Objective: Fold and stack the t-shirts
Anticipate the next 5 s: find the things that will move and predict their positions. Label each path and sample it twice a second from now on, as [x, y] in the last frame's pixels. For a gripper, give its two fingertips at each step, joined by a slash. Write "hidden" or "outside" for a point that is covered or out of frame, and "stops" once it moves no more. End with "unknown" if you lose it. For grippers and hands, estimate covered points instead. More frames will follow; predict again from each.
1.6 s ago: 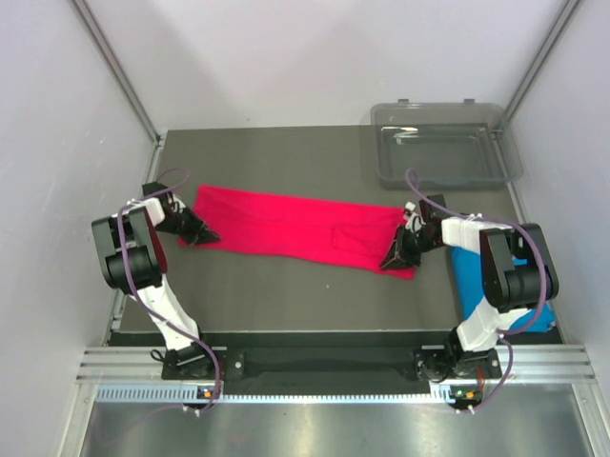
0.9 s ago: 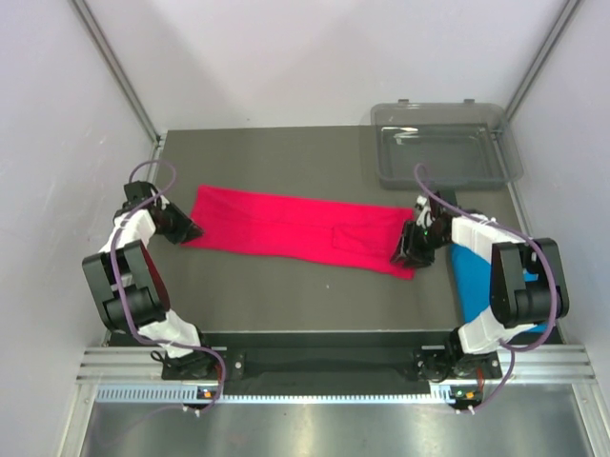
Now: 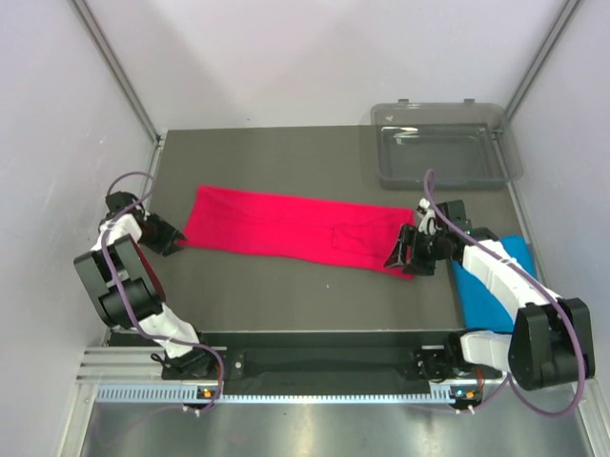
red t-shirt: [299, 229] [299, 229] [298, 229] [287, 236] [269, 245] [249, 245] [239, 230] [253, 213] [272, 212] [298, 219] [315, 227]
robot's left gripper: [182, 247]/[186, 240] [184, 247]/[188, 239] [185, 244]/[185, 244] [170, 264]/[170, 264] [158, 292]/[158, 292] [152, 308]/[152, 308] [170, 298]/[170, 298] [221, 284]/[221, 284] [266, 296]/[266, 296] [313, 306]/[313, 306] [348, 319]/[352, 318]
robot's right gripper: [385, 266]/[401, 272] [383, 266]/[398, 273] [382, 272]/[394, 284] [379, 270]/[389, 283] [360, 256]/[367, 265] [336, 230]/[339, 232] [313, 191]/[314, 191] [311, 168]/[313, 169] [323, 164]/[326, 165] [337, 154]/[337, 154] [341, 145]/[350, 148]

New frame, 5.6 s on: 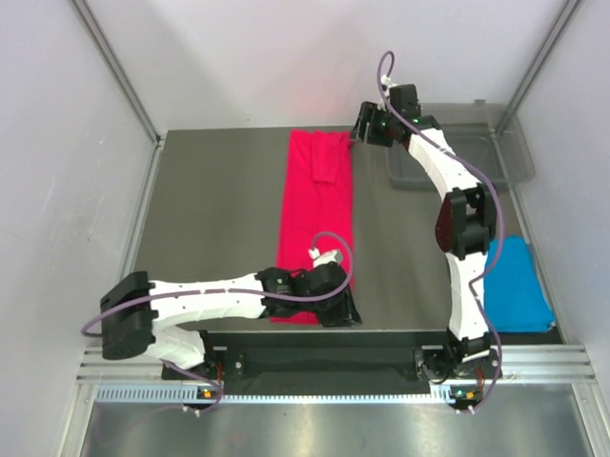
robot's left gripper: [351, 322]/[360, 321] [270, 279]/[286, 269] [262, 306]/[277, 298] [265, 314]/[279, 308] [271, 311]/[271, 311] [274, 320]/[274, 319] [274, 284]/[286, 278] [284, 276]/[293, 272] [287, 276]/[295, 273] [285, 275]/[293, 272] [279, 273]/[289, 270]
robot's right gripper: [348, 139]/[364, 142] [345, 253]/[361, 254] [353, 313]/[365, 316] [347, 314]/[356, 318] [350, 319]/[350, 319] [354, 319]/[360, 321] [343, 220]/[360, 220] [335, 145]/[349, 147] [339, 144]/[349, 149] [345, 143]/[349, 145] [343, 139]/[345, 140]

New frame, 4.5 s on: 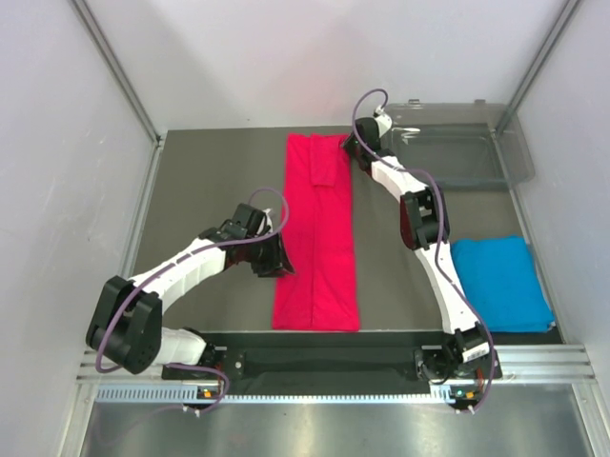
red t-shirt: [317, 233] [317, 231] [317, 231] [317, 231] [317, 231] [317, 231] [317, 231] [317, 231] [317, 226] [317, 208] [317, 199]
robot's left gripper: [285, 275]/[293, 272] [279, 273]/[289, 270] [275, 283]/[284, 279] [269, 310]/[277, 305] [267, 322]/[275, 317] [270, 320]/[276, 316] [272, 318]/[279, 314] [277, 320]/[277, 320] [281, 302]/[281, 302] [296, 243]/[296, 243] [290, 210]/[290, 210]
robot's right gripper: [345, 143]/[349, 145] [343, 139]/[345, 140] [345, 131]/[354, 137] [344, 178]/[359, 179] [353, 301]/[367, 301] [356, 318]/[365, 319] [351, 316]/[360, 318] [352, 320]/[357, 321] [355, 317]/[355, 317] [350, 263]/[350, 263] [348, 223]/[348, 223]

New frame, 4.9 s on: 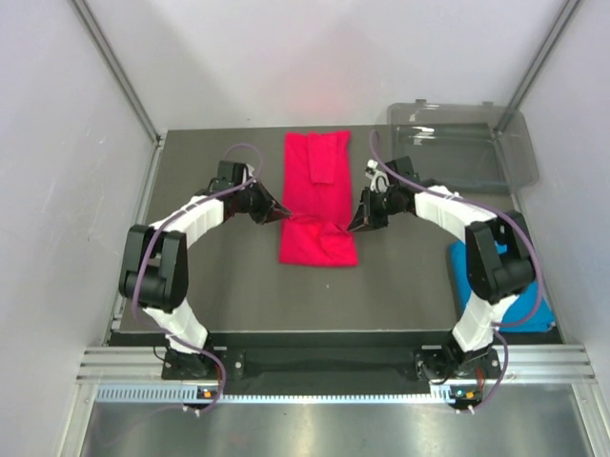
robot's left gripper: [290, 214]/[290, 214] [288, 199]/[288, 199] [286, 191]/[286, 191] [286, 189]/[286, 189] [285, 192]/[285, 192] [271, 172]/[273, 170] [296, 207]/[297, 206] [292, 232]/[292, 232] [298, 219]/[298, 219] [300, 238]/[300, 238] [300, 218]/[301, 217]
robot's right gripper: [349, 230]/[349, 230] [350, 208]/[350, 208] [350, 197]/[350, 197] [349, 190]/[349, 190] [347, 188]/[347, 188] [347, 169]/[353, 173] [344, 209]/[349, 210] [343, 239]/[345, 239] [339, 235]/[341, 236] [339, 242]/[342, 243] [357, 214]/[360, 215]

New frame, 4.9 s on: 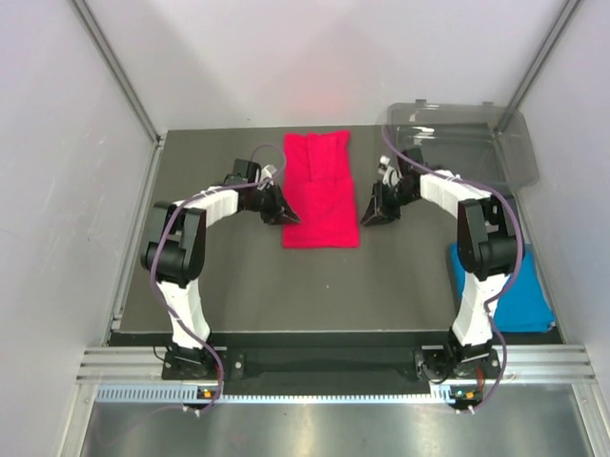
red t-shirt: [319, 190] [318, 189] [317, 188] [317, 188] [317, 188] [317, 188] [317, 188] [317, 188] [317, 188] [317, 188] [310, 208]
robot's left gripper: [299, 221]/[299, 220] [295, 197]/[295, 197] [292, 187]/[292, 186] [278, 185]/[280, 183] [276, 230]/[281, 225] [284, 255]/[287, 247] [281, 242]/[281, 231] [279, 239]/[278, 229] [280, 238]/[281, 229] [282, 237]/[282, 237] [274, 262]/[274, 262]
robot's right gripper: [361, 224]/[363, 225] [340, 189]/[342, 190] [342, 176]/[345, 177] [353, 171]/[357, 173] [349, 224]/[359, 227] [347, 249]/[356, 261] [350, 238]/[355, 252] [348, 235]/[351, 248] [346, 236]/[348, 245] [346, 243]/[346, 243] [349, 252]/[349, 252]

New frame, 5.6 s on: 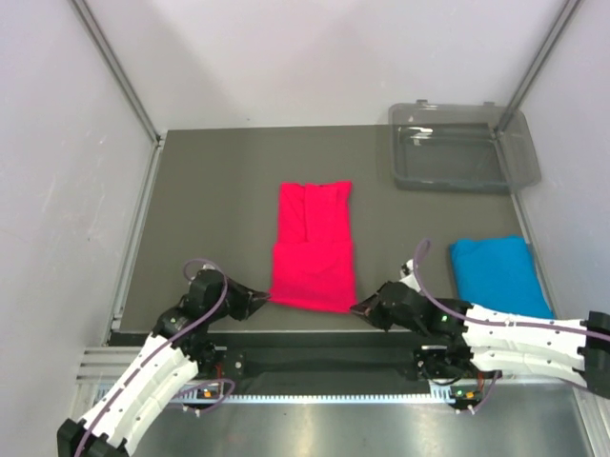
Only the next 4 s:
red t-shirt: [314, 248] [316, 236] [318, 227] [317, 220] [316, 217] [316, 215] [314, 213] stops
robot's left gripper: [268, 296]/[268, 296] [266, 289]/[266, 289] [274, 218]/[274, 218] [276, 189]/[276, 189] [279, 185]/[279, 185] [281, 184]/[281, 184] [283, 183]/[283, 183] [269, 170]/[274, 164] [295, 176]/[297, 172]
robot's right gripper: [353, 308]/[353, 308] [352, 303]/[352, 303] [359, 229]/[359, 229] [354, 193]/[354, 193] [351, 187]/[351, 187] [349, 187]/[349, 187] [349, 187]/[349, 187] [358, 171]/[368, 176] [318, 189]/[321, 193]

